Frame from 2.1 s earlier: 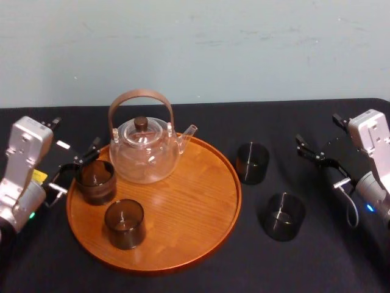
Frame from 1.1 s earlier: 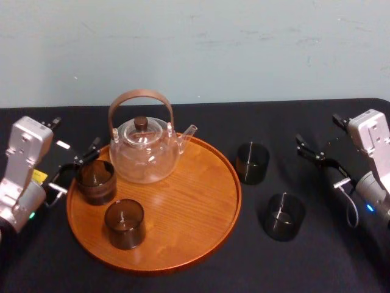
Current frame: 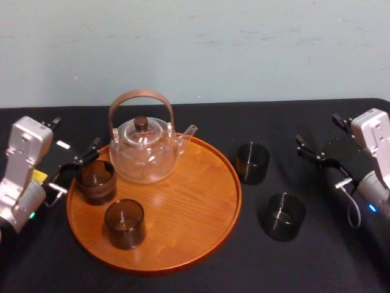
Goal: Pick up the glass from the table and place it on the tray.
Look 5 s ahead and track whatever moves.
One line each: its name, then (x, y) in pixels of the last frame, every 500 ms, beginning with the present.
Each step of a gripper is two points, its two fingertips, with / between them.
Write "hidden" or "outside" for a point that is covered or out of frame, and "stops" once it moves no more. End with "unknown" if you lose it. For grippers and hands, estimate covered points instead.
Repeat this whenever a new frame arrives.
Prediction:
robot's right gripper: (300, 134)/(334, 116) (306, 141)/(340, 123) (314, 165)/(347, 146) (318, 197)/(348, 175) (312, 214)/(339, 188) (295, 225)/(320, 197) (284, 229)/(308, 201) (281, 228)/(305, 202) (280, 226)/(304, 202) (276, 221)/(300, 198) (272, 220)/(296, 196)

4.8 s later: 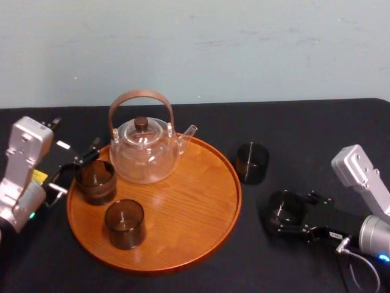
smoky glass cup: (285, 214) (286, 213) (287, 210) (282, 204) (255, 195) (228, 186) (226, 184) (229, 175) (215, 183) (200, 194) (196, 202)
robot's right gripper: (272, 220)/(295, 196) (273, 218)/(295, 197) (274, 218)/(295, 197) (274, 203)/(296, 183) (251, 181)/(272, 159) (212, 191)/(231, 165) (214, 191)/(233, 166) (218, 180)/(238, 157) (204, 190)/(222, 165) (187, 201)/(204, 175) (184, 210)/(201, 184)

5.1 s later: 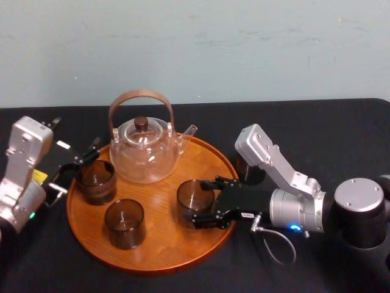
robot's right gripper: (184, 211)/(201, 185) (186, 214)/(202, 188) (187, 217)/(203, 191) (186, 218)/(204, 190) (186, 218)/(204, 189) (192, 219)/(210, 189) (218, 215)/(234, 183) (254, 184)/(278, 159) (271, 179)/(299, 161) (264, 178)/(291, 161) (255, 168)/(281, 152)

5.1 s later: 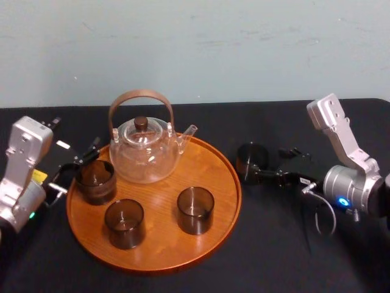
smoky glass cup: (252, 163) (252, 163) (252, 163) (253, 163) (254, 162) (252, 160) (241, 151) (231, 142) (215, 145) (208, 153) (208, 160)
robot's right gripper: (253, 167)/(280, 152) (246, 164)/(272, 149) (242, 160)/(268, 146) (240, 160)/(265, 146) (241, 159)/(264, 146) (241, 159)/(264, 146) (242, 153)/(265, 139) (226, 134)/(249, 118) (201, 146)/(222, 126) (194, 156)/(214, 136) (195, 162)/(214, 143)

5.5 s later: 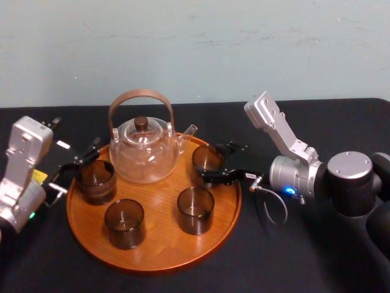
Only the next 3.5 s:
robot's right gripper: (197, 167)/(216, 147) (197, 169)/(216, 150) (197, 170)/(218, 148) (198, 170)/(219, 148) (215, 175)/(237, 153) (243, 166)/(266, 144) (267, 137)/(299, 123) (275, 141)/(308, 130)

